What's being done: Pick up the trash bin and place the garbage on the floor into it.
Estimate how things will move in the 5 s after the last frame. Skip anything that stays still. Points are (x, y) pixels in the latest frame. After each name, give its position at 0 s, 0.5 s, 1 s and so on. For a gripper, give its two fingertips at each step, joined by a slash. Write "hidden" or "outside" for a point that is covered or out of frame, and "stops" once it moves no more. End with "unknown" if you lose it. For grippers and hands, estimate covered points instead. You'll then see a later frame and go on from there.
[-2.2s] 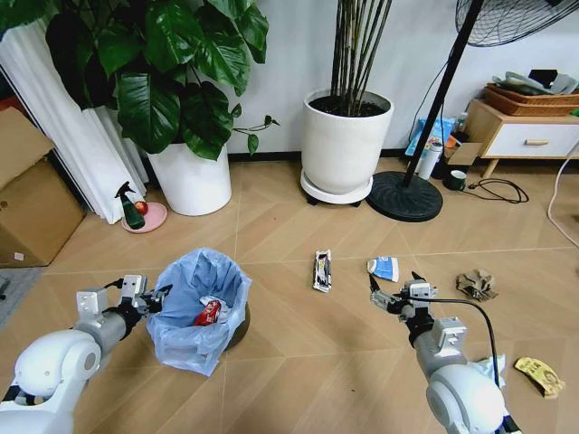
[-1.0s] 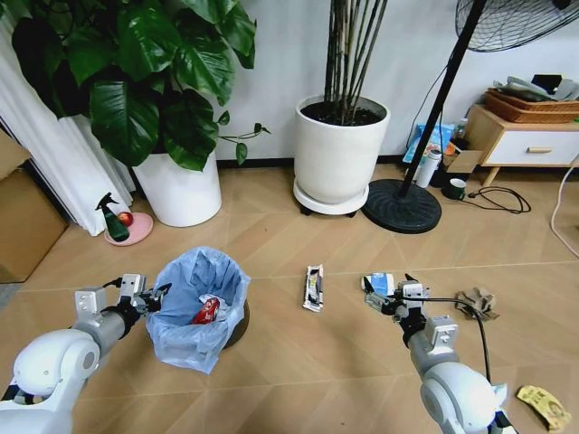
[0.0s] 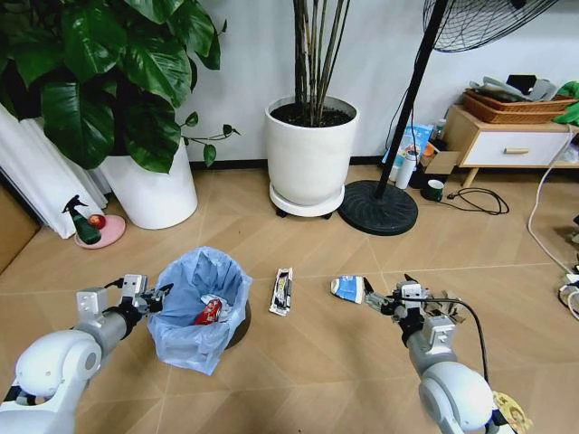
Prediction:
trash bin with blue liner: (200, 308) (201, 309) (201, 309) (202, 309) (203, 310) (202, 309) (201, 309) (202, 308) (204, 307) (211, 301) (212, 293)
blue and white paper cup: (348, 288) (349, 296) (350, 304) (350, 309) (350, 309) (350, 309) (348, 309) (343, 284) (316, 247) (244, 204) (211, 241)
black and white wrapper: (281, 291) (281, 299) (281, 308) (280, 313) stops
crumpled brown paper: (443, 307) (447, 316) (452, 325) (454, 330) stops
yellow snack packet: (508, 412) (510, 421) (511, 429) (512, 432) (512, 432) (512, 432) (512, 432) (512, 432) (512, 432) hidden hidden
robot's left gripper: (171, 287)/(171, 287) (172, 287)/(172, 287) (171, 288)/(171, 288) (173, 286)/(173, 286) (174, 287)/(174, 287) (174, 286)/(174, 286) (173, 286)/(173, 286) (173, 286)/(173, 286) (176, 285)/(176, 285) (185, 278)/(185, 278) (186, 268)/(186, 268)
robot's right gripper: (402, 275)/(367, 279) (401, 278)/(366, 281) (397, 294)/(368, 294) (388, 294)/(363, 295) (380, 302)/(356, 304) (368, 303)/(355, 304) (360, 305)/(360, 305) (362, 291)/(362, 291) (319, 239)/(319, 239) (256, 203)/(256, 203) (228, 240)/(228, 240)

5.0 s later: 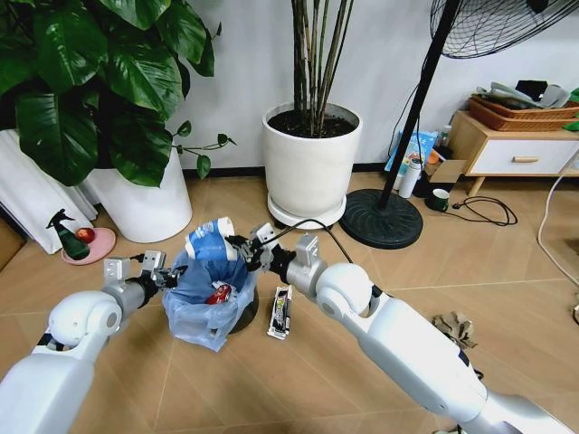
trash bin with blue liner: (212, 293) (212, 286) (197, 285) (194, 283) (196, 279) (199, 278) (202, 276) (203, 273) (203, 272) (204, 275) (204, 279)
blue and white paper cup: (211, 241) (224, 277) (214, 284) (211, 282) (214, 278) (216, 277) (219, 274) (220, 272) (221, 271) (221, 274) (222, 279)
black and white wrapper: (280, 313) (280, 313) (280, 313) (280, 313) (280, 313) (280, 313) (280, 312) (283, 308) (288, 306) (286, 281) (282, 250)
robot's left gripper: (186, 268)/(186, 268) (187, 263)/(187, 263) (169, 264)/(169, 264) (166, 260)/(167, 260) (169, 256)/(169, 256) (171, 254)/(171, 254) (175, 251)/(175, 251) (175, 249)/(176, 249) (176, 247)/(176, 247) (176, 248)/(176, 248) (178, 256)/(178, 256)
robot's right gripper: (228, 240)/(228, 240) (228, 240)/(215, 250) (298, 210)/(271, 222) (308, 260)/(284, 271) (302, 291)/(280, 302) (300, 303)/(279, 316) (302, 305)/(281, 317) (296, 308)/(284, 314) (293, 311)/(293, 311) (293, 298)/(293, 298) (289, 259)/(288, 259)

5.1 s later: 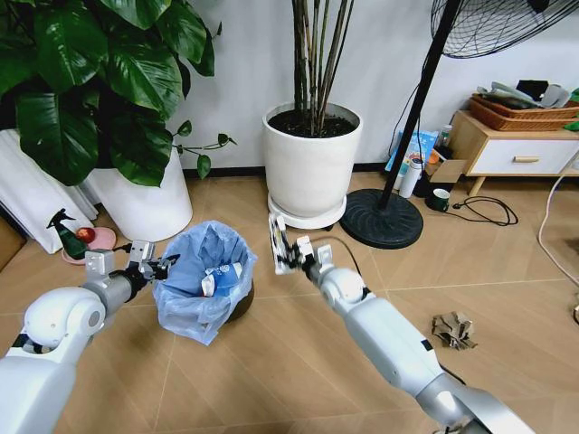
trash bin with blue liner: (204, 280) (212, 285) (218, 289) (216, 286) (214, 284) (206, 284) (191, 283) (193, 288) (196, 288) stops
blue and white paper cup: (222, 279) (229, 284) (234, 287) (232, 285) (230, 283) (223, 285) (206, 284) (209, 289) (212, 289) stops
black and white wrapper: (281, 244) (251, 212) (226, 192) (222, 219) (217, 245) (209, 263) (192, 263) (194, 267) (198, 267) stops
crumpled brown paper: (454, 330) (454, 330) (454, 330) (454, 330) (454, 330) hidden hidden hidden hidden hidden (440, 307)
robot's left gripper: (178, 257)/(178, 257) (181, 268)/(181, 268) (195, 263)/(195, 263) (200, 252)/(200, 252) (198, 251)/(198, 251) (180, 262)/(180, 262) (162, 262)/(162, 262) (164, 265)/(164, 265) (171, 265)/(171, 265) stops
robot's right gripper: (287, 248)/(286, 248) (278, 195)/(278, 195) (237, 205)/(237, 205) (230, 227)/(227, 229) (241, 217)/(222, 230) (308, 198)/(278, 212) (370, 224)/(338, 234) (407, 253)/(372, 260) (411, 259)/(375, 266) (411, 263)/(375, 269) (414, 271)/(378, 277)

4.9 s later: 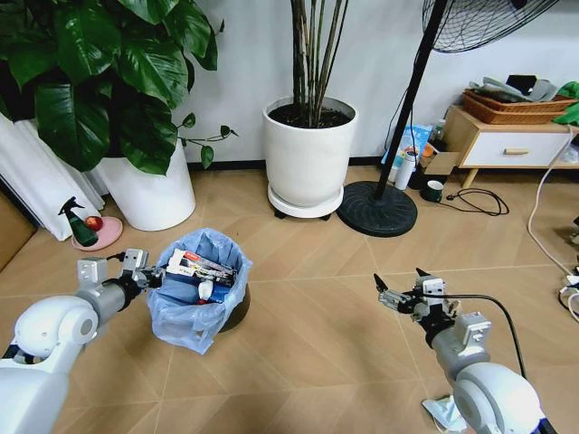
trash bin with blue liner: (200, 289) (200, 289) (201, 290) (201, 290) (202, 289) (205, 289) (208, 289) (210, 289) stops
blue and white paper cup: (215, 290) (216, 291) (217, 292) (216, 291) (218, 290) (221, 291) (223, 291) (225, 291) stops
black and white wrapper: (202, 268) (203, 268) (204, 269) (203, 269) (204, 268) (207, 268) (210, 268) (212, 269) stops
crumpled brown paper: (441, 309) (436, 299) (431, 294) (413, 294) (396, 294) (395, 294) stops
yellow snack packet: hidden hidden (489, 392) hidden (440, 392) stops
robot's left gripper: (172, 266)/(173, 266) (173, 266)/(173, 266) (174, 267)/(174, 267) (173, 266)/(173, 266) (174, 265)/(175, 265) (179, 266)/(179, 266) (182, 266)/(182, 266) stops
robot's right gripper: (414, 270)/(378, 276) (414, 276)/(377, 281) (414, 280)/(378, 285) (410, 281)/(374, 286) (409, 281)/(373, 286) (428, 281)/(393, 288) (433, 281)/(403, 285) (411, 284)/(385, 283) (409, 295)/(383, 292) (404, 290)/(381, 287) (394, 288)/(385, 286)

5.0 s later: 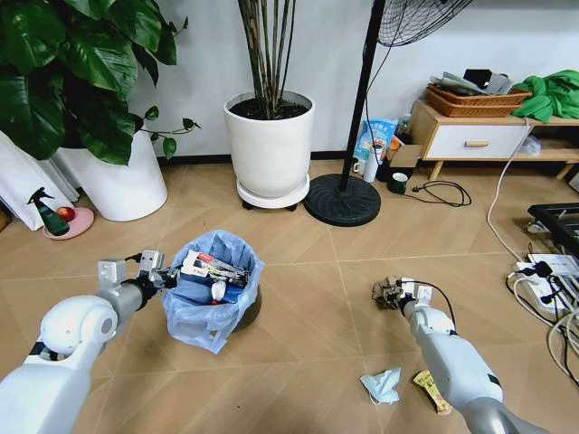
trash bin with blue liner: (214, 289) (214, 288) (216, 290) (226, 290) (250, 281) (261, 275) (260, 273) (232, 281) (235, 282) (238, 282) (241, 283)
blue and white paper cup: (228, 292) (228, 291) (231, 293) (240, 294) (262, 283) (274, 278) hidden hidden hidden hidden hidden
black and white wrapper: (214, 269) (216, 267) (217, 269) (227, 270) (252, 261) (265, 253) (264, 251) (235, 260) (238, 262) (242, 264) (245, 265)
crumpled brown paper: (391, 293) (390, 291) (382, 270) (341, 229) (292, 218) (264, 234) (261, 277) (232, 285) (235, 286) (237, 287) (240, 288)
robot's left gripper: (186, 267)/(186, 267) (186, 265)/(186, 265) (189, 267)/(189, 267) (200, 268)/(200, 268) (231, 253)/(231, 253) (241, 248)/(241, 248) (238, 247)/(238, 247) (209, 255)/(209, 255) (207, 255)/(207, 255) (215, 256)/(215, 256) (218, 255)/(218, 255)
robot's right gripper: (394, 288)/(385, 286) (390, 287)/(390, 287) (382, 262)/(382, 262) (343, 217)/(343, 217) (298, 192)/(298, 192) (270, 228)/(269, 229) (281, 224)/(266, 234) (342, 217)/(315, 232) (396, 258)/(366, 271) (460, 329)/(428, 338) (470, 379)/(438, 381)

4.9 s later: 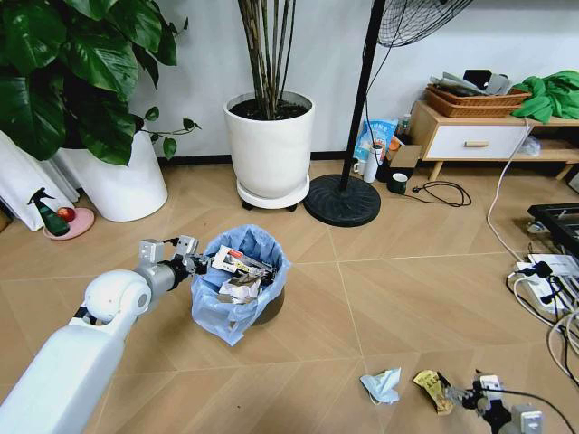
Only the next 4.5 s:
crumpled brown paper: (240, 288) (242, 288) (244, 287) (245, 286) (247, 286) (250, 288) (252, 287) (250, 285) stops
yellow snack packet: (437, 392) (438, 392) (439, 393) (439, 391) (432, 349) (381, 274) (302, 233) (258, 243) (246, 256) (243, 259)
robot's left gripper: (218, 255)/(218, 255) (219, 255)/(219, 255) (221, 253)/(221, 253) (222, 253)/(222, 253) (224, 253)/(224, 253) (226, 255)/(226, 255) (230, 256)/(230, 256) (227, 250)/(227, 250) stops
robot's right gripper: (472, 375)/(439, 377) (457, 379)/(426, 380) (450, 386)/(428, 386) (440, 386)/(435, 386) (439, 338)/(439, 338) (379, 255)/(379, 255) (292, 210)/(292, 210) (252, 238)/(252, 238) (256, 236)/(244, 247) (307, 217)/(283, 236)

